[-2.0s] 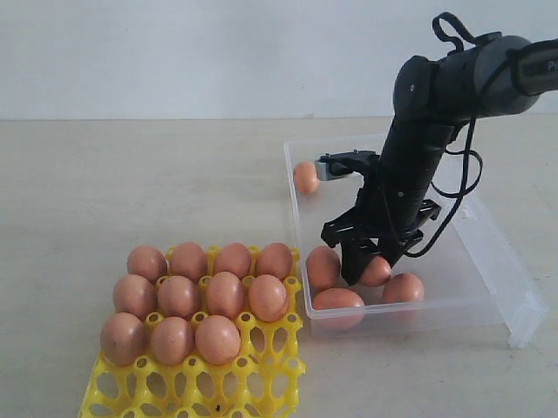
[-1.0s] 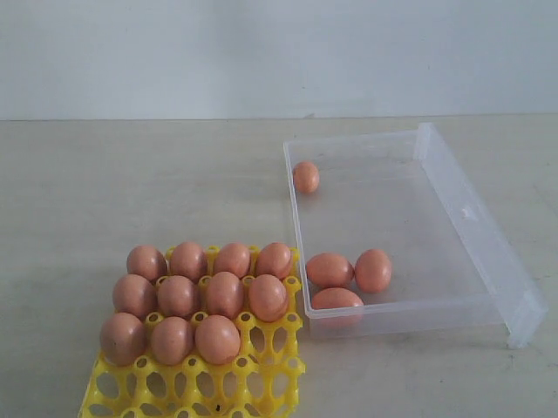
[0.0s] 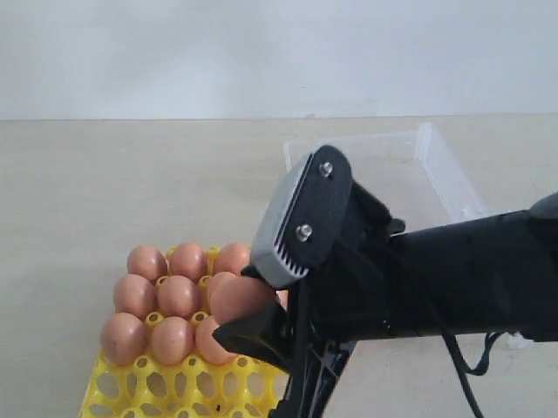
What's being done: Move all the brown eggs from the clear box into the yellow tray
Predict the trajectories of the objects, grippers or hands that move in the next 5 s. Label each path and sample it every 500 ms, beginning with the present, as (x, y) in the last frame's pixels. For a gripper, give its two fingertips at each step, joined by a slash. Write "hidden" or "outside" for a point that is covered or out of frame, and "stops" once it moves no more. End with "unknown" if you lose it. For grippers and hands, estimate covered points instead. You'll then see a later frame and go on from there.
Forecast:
brown egg: (244, 304) hidden hidden hidden hidden hidden hidden hidden (251, 218) (252, 300) (259, 312)
robot's right gripper: (221, 328)/(244, 276) (315, 167)/(347, 147) outside outside (487, 92)/(521, 89) outside outside outside (215, 264)/(240, 234) (224, 333)/(250, 302) (244, 349)/(269, 318)

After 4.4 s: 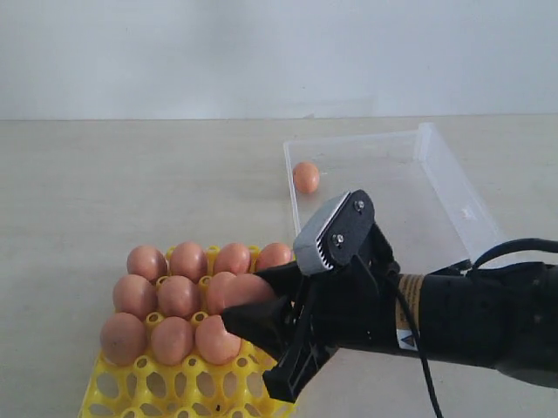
brown egg: (250, 298) (258, 309) (265, 321) (271, 329) (270, 327) (273, 331) stops
robot's right gripper: (226, 314)/(252, 281) (242, 349)/(267, 319) (251, 345)/(276, 315) (247, 351)/(280, 312) (247, 351)/(280, 311) (263, 310)/(298, 271) (331, 96)/(382, 89) (300, 152)/(326, 152) (301, 151)/(327, 153) (295, 161)/(320, 164) (296, 167)/(320, 171)

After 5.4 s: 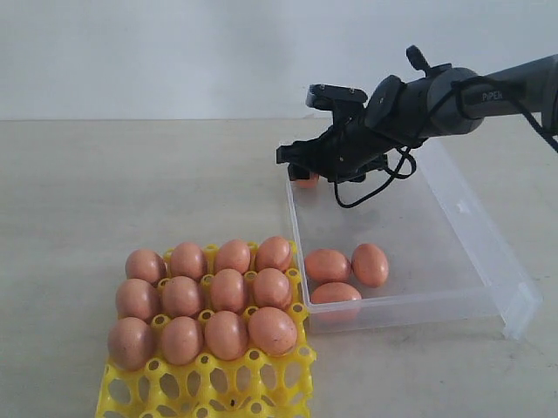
brown egg: (306, 173) (311, 169) (323, 162) (339, 148) (300, 144) (170, 170) (39, 197) (16, 325) (91, 360) (106, 376) (110, 386)
robot's right gripper: (290, 174)/(326, 177) (297, 173)/(322, 175) (298, 168)/(323, 168) (356, 149)/(386, 146) (254, 177)/(285, 153) (105, 172)/(151, 155) outside/(9, 158) outside/(19, 315) (89, 407)/(117, 366) (94, 408)/(122, 367) outside/(127, 379)

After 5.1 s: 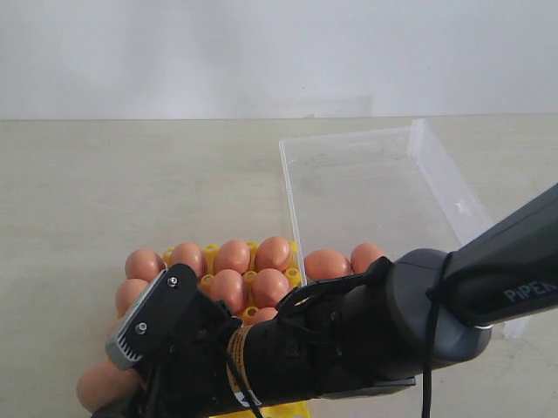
brown egg: (273, 331) (272, 331) (272, 326) (272, 320) (273, 315) hidden hidden hidden hidden (276, 316) (276, 316)
brown egg: (111, 388) (112, 393) (115, 388) (119, 380) (121, 374) stops
robot's right gripper: outside/(129, 379) outside/(130, 388) outside/(130, 387) outside/(133, 380) (123, 416)/(158, 351) (111, 381)/(138, 328) (134, 396)/(152, 353) (136, 357)/(137, 356) (147, 356)/(147, 355) (155, 367)/(155, 366) (155, 367)/(155, 366)

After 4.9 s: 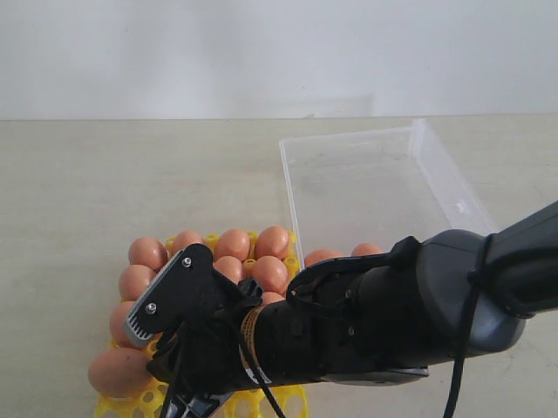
brown egg: (120, 373) (120, 373) (119, 373) (119, 373) (119, 373) (119, 373) (119, 373) (119, 373) (119, 373) (119, 373) (109, 378)
brown egg: (327, 266) (327, 266) (327, 266) hidden (327, 266) (327, 266) (326, 264) (323, 258) (322, 250) (321, 245) hidden
brown egg: (369, 265) (369, 265) (369, 265) hidden (369, 265) (369, 265) (382, 279) (377, 288) (374, 288) (373, 289) (364, 290)
brown egg: hidden hidden hidden hidden (336, 302) (336, 302) (335, 302) (335, 302) (335, 302) (333, 302) (323, 302)
robot's right gripper: (155, 367)/(155, 366) (155, 367)/(155, 366) (160, 380)/(160, 379) (159, 359)/(159, 359) (353, 163)/(354, 163) (352, 233)/(375, 211) (345, 282)/(368, 250) (332, 274)/(347, 230) (317, 260)/(327, 214) (314, 262)/(321, 232) (266, 172)/(293, 154)

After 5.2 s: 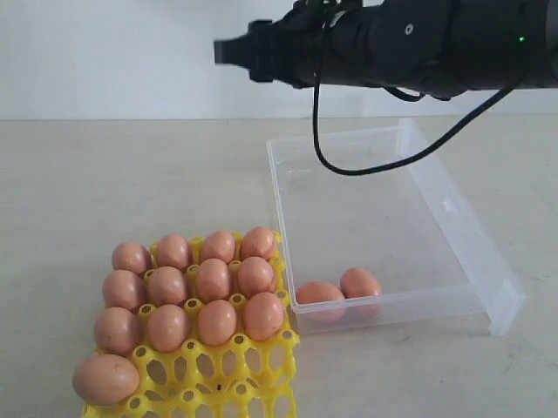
brown egg: hidden (36, 310) (128, 284) (152, 370) (151, 359) (150, 370) (158, 376) (162, 376) stops
robot's right gripper: (242, 53)/(279, 52) (8, 323)/(46, 274) (91, 319)/(134, 289) (124, 399)/(159, 361) (125, 373)/(161, 340) (117, 391)/(153, 351) (110, 397)/(160, 343) (91, 343)/(147, 290) (218, 216)/(241, 207) (361, 245)/(395, 233) (337, 286)/(368, 275)

